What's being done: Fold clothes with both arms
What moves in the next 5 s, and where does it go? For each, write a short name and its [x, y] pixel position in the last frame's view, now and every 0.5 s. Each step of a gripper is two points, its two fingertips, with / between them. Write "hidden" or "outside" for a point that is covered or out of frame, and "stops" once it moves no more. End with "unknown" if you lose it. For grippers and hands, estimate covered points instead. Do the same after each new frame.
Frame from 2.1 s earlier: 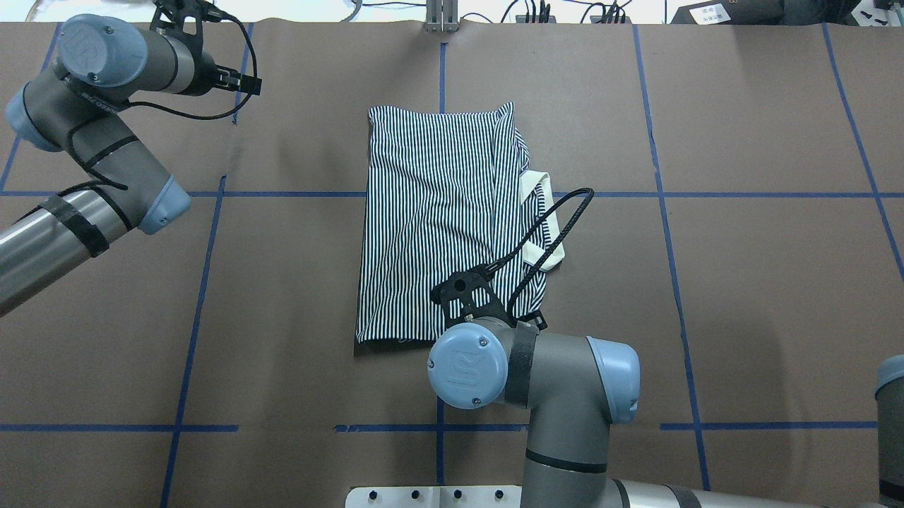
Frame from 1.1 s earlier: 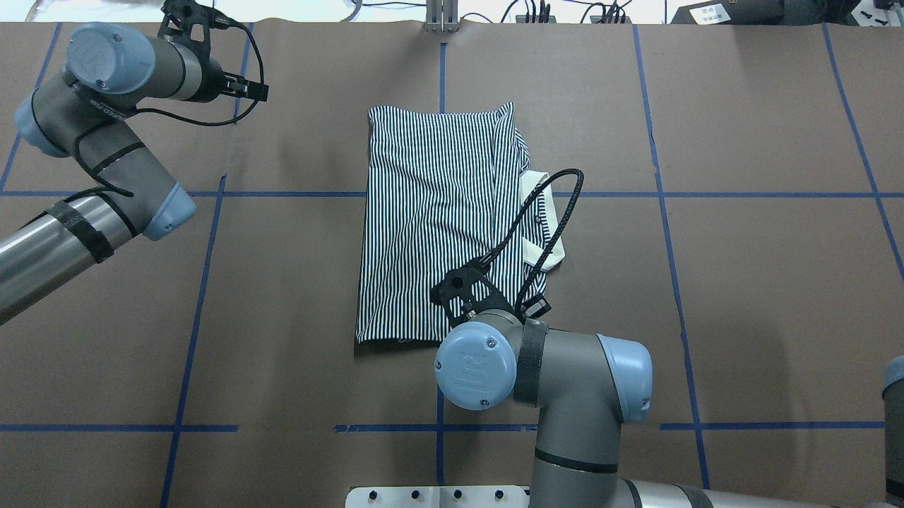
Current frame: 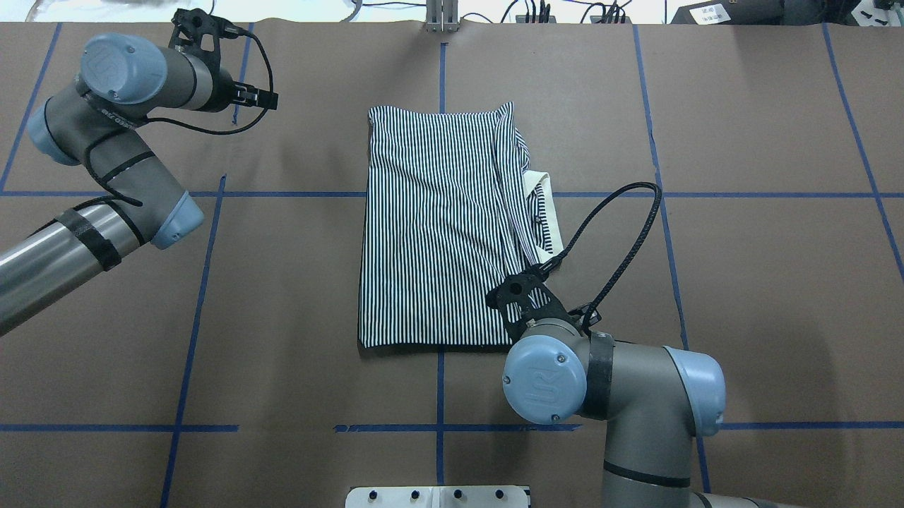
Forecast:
black and white striped shirt: [453, 230] [457, 231] [458, 231] [458, 231] [458, 231] [458, 231] [458, 231] [458, 231] [459, 231] [479, 230] [499, 228]
robot's right gripper: [558, 322]/[558, 322] [556, 326]/[577, 315] [519, 308]/[565, 288] [527, 306]/[538, 301] [540, 301]/[540, 301] [568, 305]/[568, 305] [557, 306]/[579, 297] [515, 246]/[567, 230] [509, 228]/[557, 213] [523, 233]/[569, 215] [567, 214]/[613, 192]

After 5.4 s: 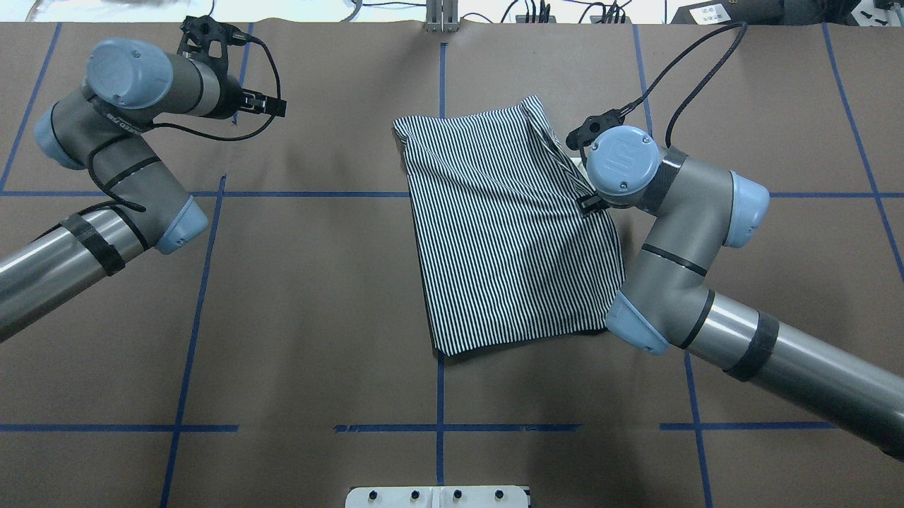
robot's left gripper: [237, 98]/[282, 109] [238, 98]/[283, 108] [244, 93]/[290, 103] [298, 145]/[343, 143] [367, 272]/[415, 263] [412, 331]/[442, 317] [425, 332]/[449, 320] [432, 331]/[456, 319] [431, 332]/[455, 320] [433, 334]/[457, 323] [441, 337]/[458, 328]
robot's right gripper: [598, 206]/[644, 182] [616, 190]/[664, 167] [563, 165]/[614, 148] [555, 177]/[603, 168] [590, 197]/[641, 200] stops

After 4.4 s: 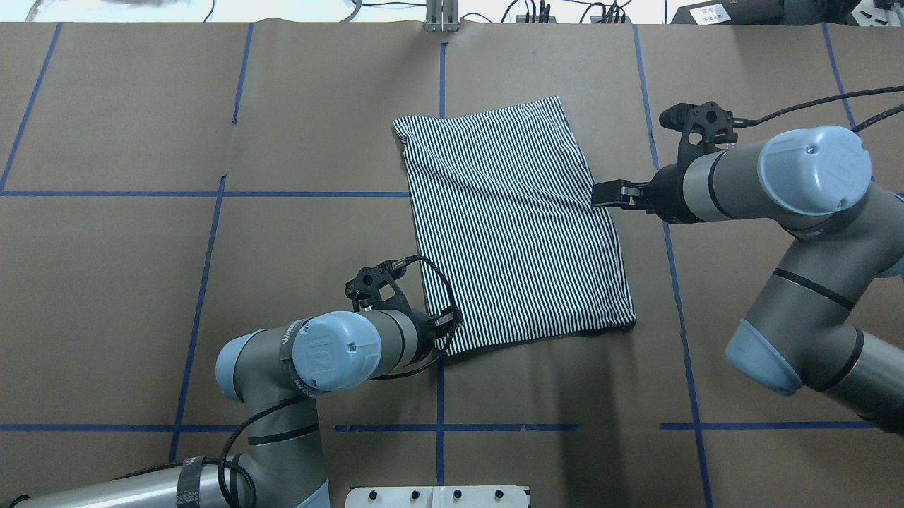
black and white striped shirt: [514, 227] [514, 227] [514, 227] [510, 229] [500, 233] [489, 239] [477, 247] stops
robot's left gripper: [433, 333]/[456, 322] [438, 337]/[460, 327] [450, 338]/[450, 337] [438, 338]/[439, 337] [422, 331]/[423, 331] [390, 329]/[391, 329] [373, 335]/[374, 335] stops
robot's right gripper: [593, 201]/[644, 206] [594, 200]/[644, 206] [594, 201]/[644, 206] [593, 201]/[644, 207] [582, 209]/[632, 219] [532, 265]/[578, 280] [522, 294]/[561, 315] [508, 313]/[539, 336] [510, 321]/[541, 344] [510, 331]/[542, 352] [511, 337]/[543, 357]

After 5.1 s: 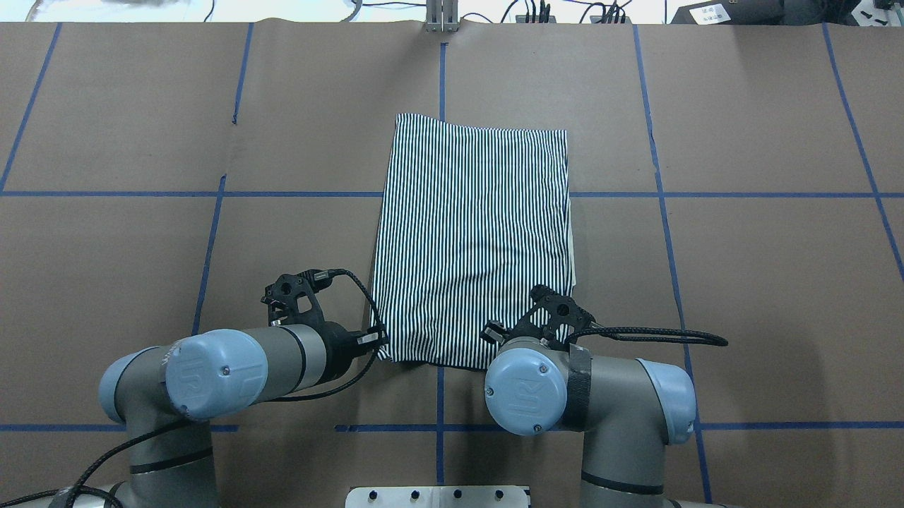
black and white striped shirt: [476, 247] [476, 247] [476, 249] [471, 255] [455, 289] [447, 307] [448, 293] [447, 280] [448, 271] stops
robot's left gripper: [379, 339]/[380, 339] [380, 340]/[381, 340] [382, 340]/[383, 339] [381, 335]/[382, 335] [341, 347]/[342, 346] [353, 354]/[354, 353] [364, 292]/[365, 292] [373, 240]/[374, 240] [371, 221]/[372, 220] stops
robot's right gripper: [512, 338]/[543, 358] [513, 343]/[541, 361] [523, 351]/[525, 352] [511, 345]/[513, 346] [508, 365]/[510, 366] [510, 376]/[513, 377] [509, 321]/[512, 322] [499, 270]/[502, 271] [493, 243]/[496, 244] [495, 234]/[498, 234] [499, 233]/[501, 234]

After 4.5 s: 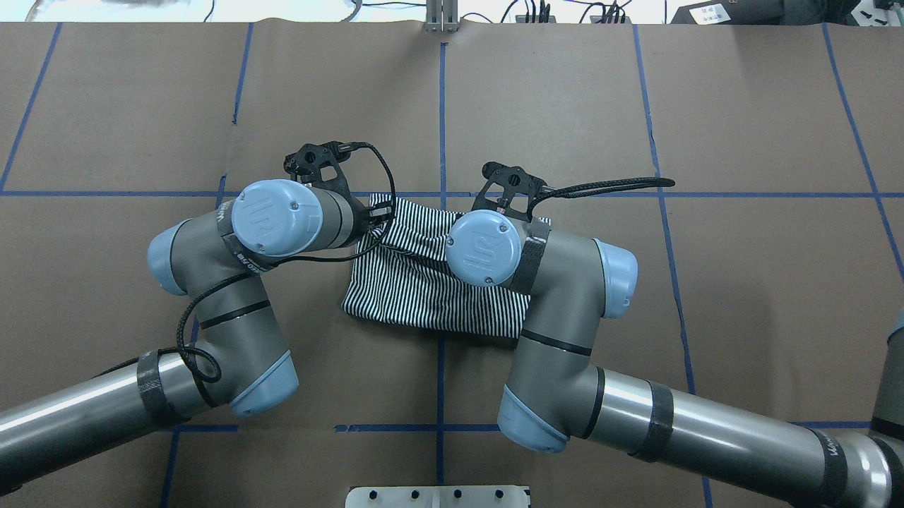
robot's left gripper: [372, 221]/[373, 221] [372, 222]/[372, 222] [360, 213]/[373, 211] [288, 171]/[337, 175] [280, 167]/[329, 172] [279, 169]/[328, 173] [281, 169]/[330, 173] [284, 170]/[333, 173] [299, 180]/[348, 179] stops
robot's right gripper: [496, 234]/[498, 234] [500, 233]/[502, 234] [495, 233]/[505, 236] [450, 224]/[493, 237] [436, 259]/[487, 265] [447, 267]/[497, 264] [477, 221]/[526, 217] [511, 170]/[560, 165] [523, 162]/[571, 156] [499, 193]/[550, 186] [505, 230]/[555, 217]

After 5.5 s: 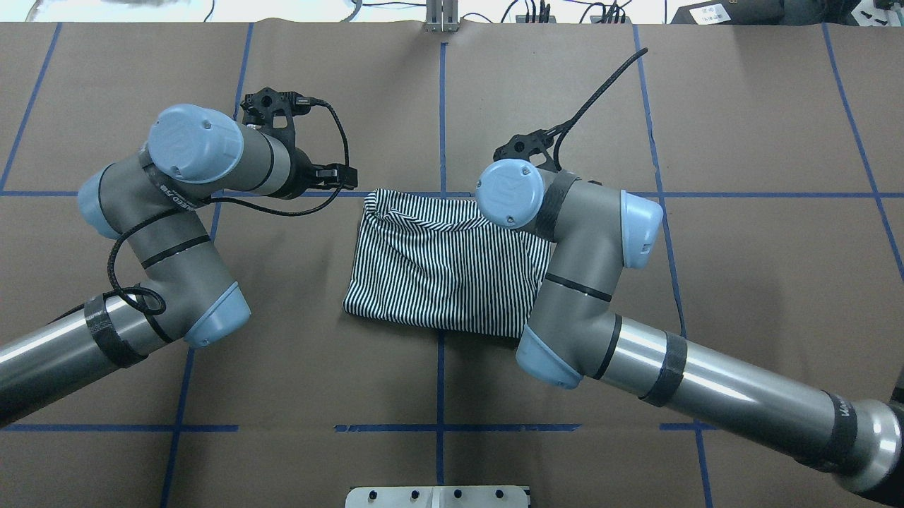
robot's right gripper: [559, 202]/[607, 183] [523, 189]/[574, 180] [488, 210]/[531, 213] [496, 222]/[525, 225] [492, 224]/[519, 227] [493, 225]/[519, 228] [495, 227]/[516, 230] [504, 228]/[506, 229] [506, 224]/[506, 224] [520, 219]/[520, 219] [514, 201]/[537, 204]

